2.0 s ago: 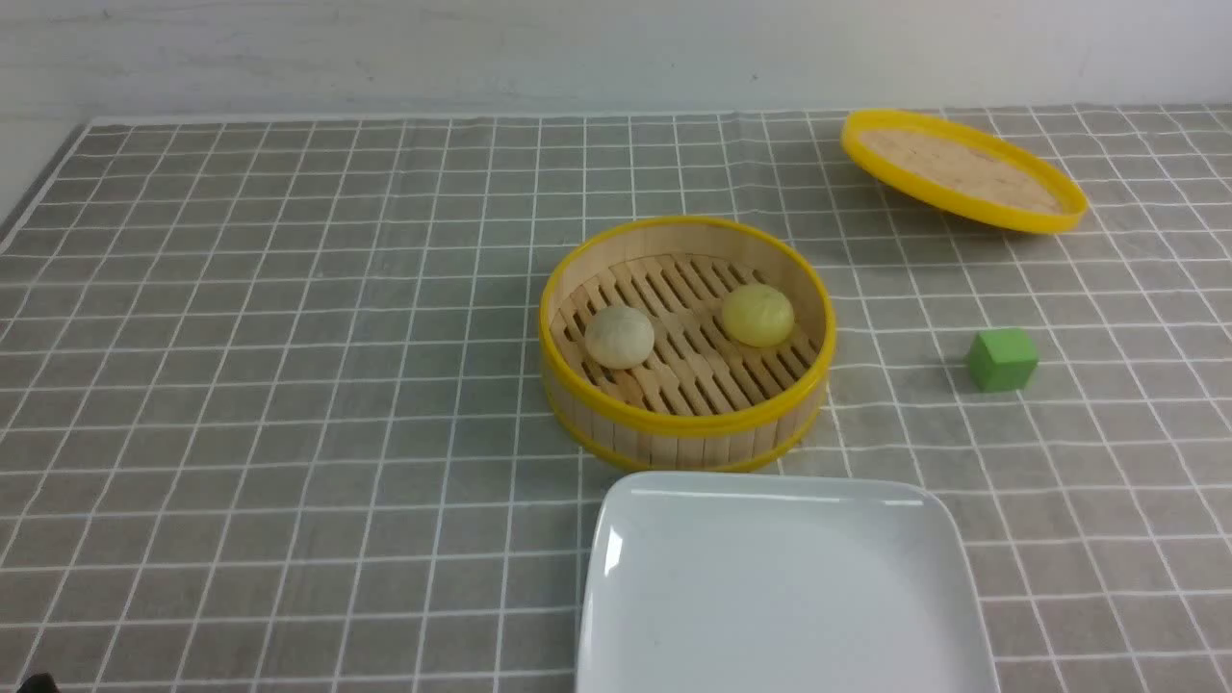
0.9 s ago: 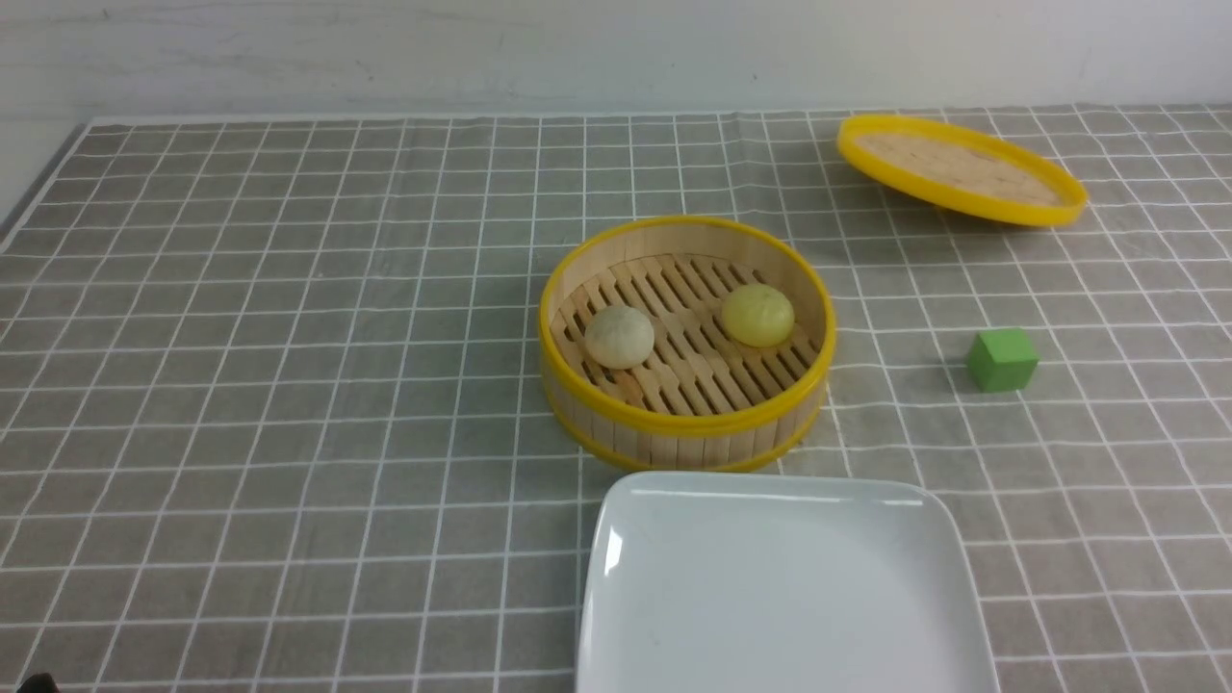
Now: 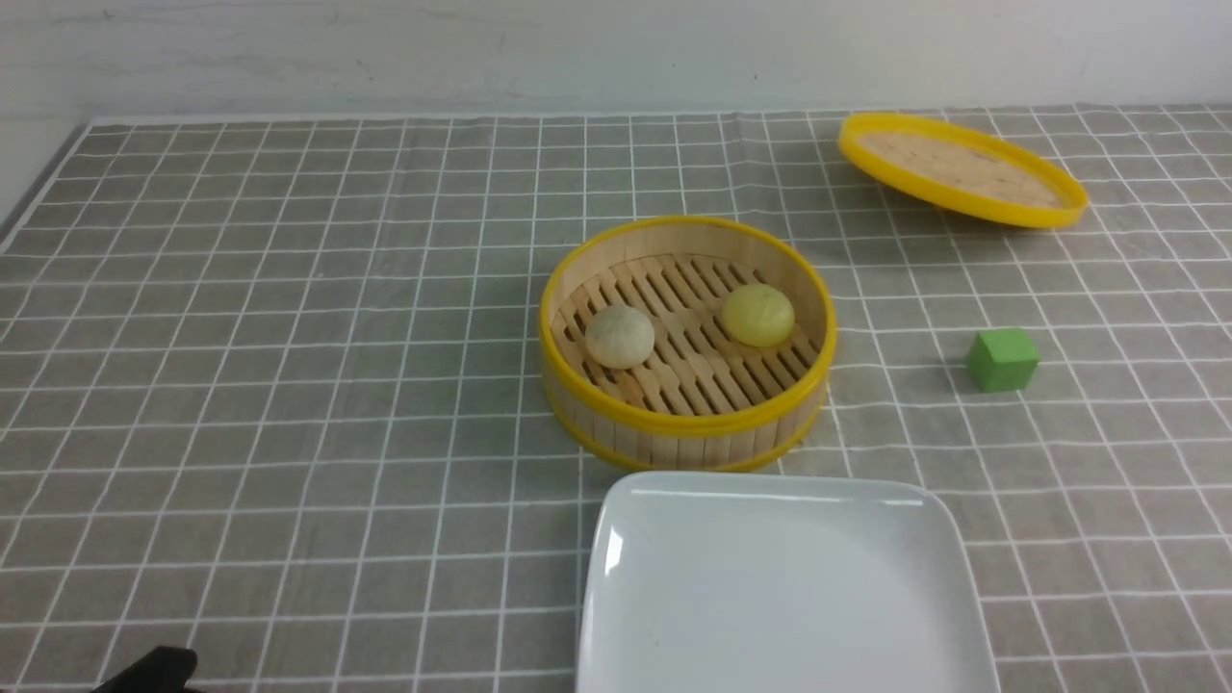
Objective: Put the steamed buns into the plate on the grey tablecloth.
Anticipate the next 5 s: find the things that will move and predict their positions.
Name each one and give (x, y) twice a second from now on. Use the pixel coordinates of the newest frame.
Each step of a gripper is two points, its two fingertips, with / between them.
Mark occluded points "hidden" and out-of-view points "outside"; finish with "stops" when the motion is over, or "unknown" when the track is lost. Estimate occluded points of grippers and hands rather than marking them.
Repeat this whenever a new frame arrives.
yellow steamed bun: (757, 316) (757, 316) (757, 316) (757, 316) (757, 316) (794, 249) (821, 547) (826, 623) stops
robot's left gripper: outside/(170, 665) (94, 583)/(93, 560) (252, 669)/(252, 669) (241, 611)/(266, 600) (213, 620)/(263, 601) (213, 624)/(264, 605) (211, 591)/(262, 572) (228, 520)/(279, 500) (430, 368)/(477, 360) (613, 291)/(664, 287) (597, 328)/(636, 329)
robot's right gripper: outside outside (1206, 535)/(1212, 536) (840, 352)/(860, 347) (738, 303)/(781, 287) (780, 268)/(784, 267) (813, 569)/(820, 564) (794, 612)/(844, 583) (1110, 431)/(1110, 431) (1190, 522)/(1190, 522) (1163, 495)/(1166, 494)

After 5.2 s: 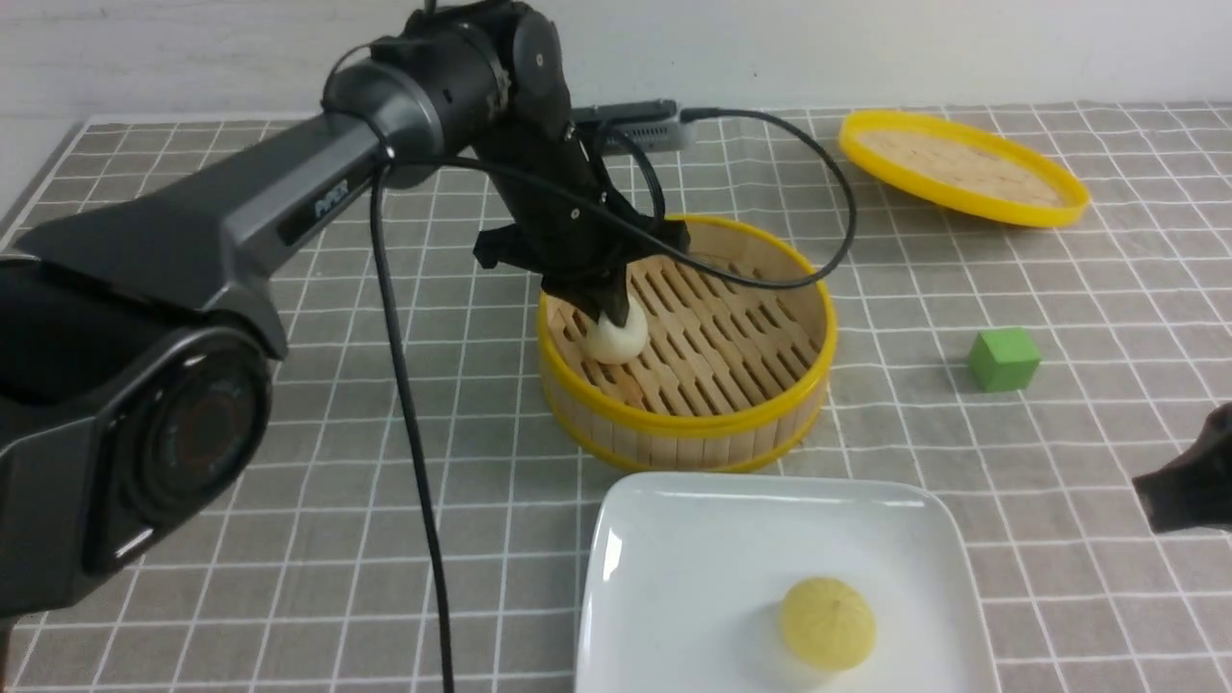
white steamed bun: (614, 331) (643, 420) (674, 573) (683, 589) (686, 605) stops
robot's left gripper: (617, 317)/(623, 317) (633, 305)/(638, 305) (669, 552)/(684, 554) (663, 545)/(732, 560) (689, 447)/(743, 459) (722, 438)/(722, 438) (712, 416)/(712, 416) (557, 300)/(557, 301) outside (229, 494)/(232, 495) (258, 551)/(262, 552)
robot's right gripper: (1161, 493)/(1164, 491) (1157, 488)/(1162, 486) (1196, 495)/(1203, 492) outside outside outside outside outside outside stops

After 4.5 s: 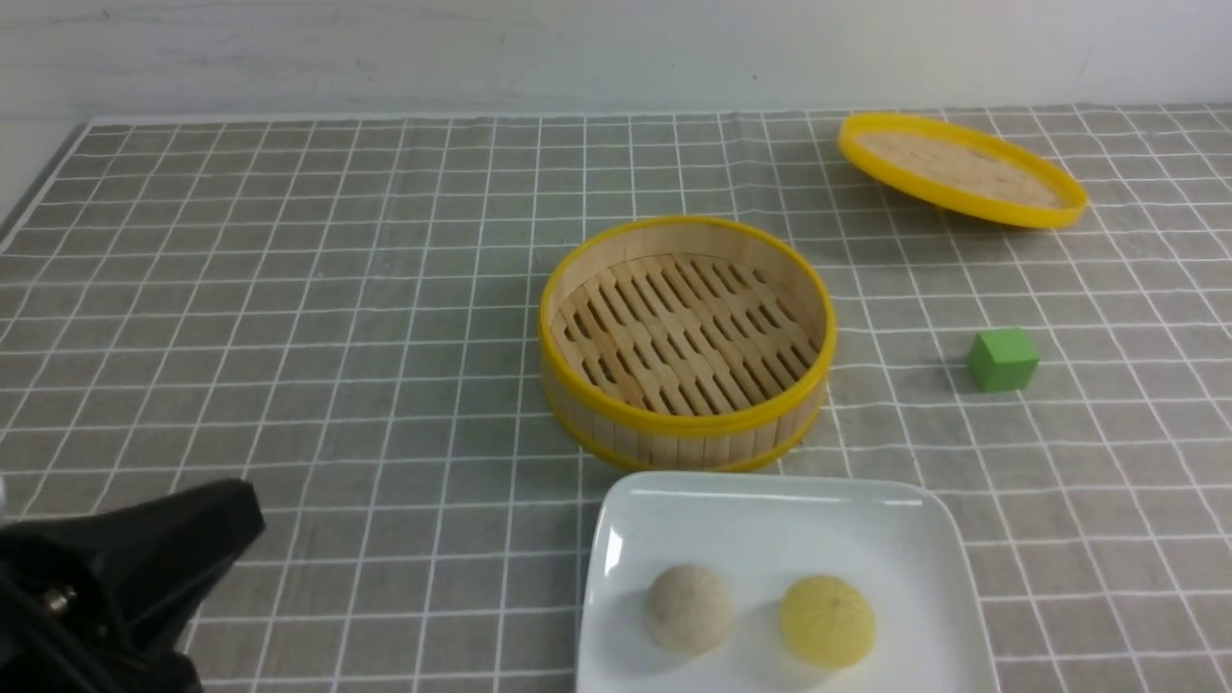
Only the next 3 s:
robot's left gripper: (240, 502)/(242, 502) (246, 546)/(250, 547) (15, 669)/(23, 668) outside outside outside outside

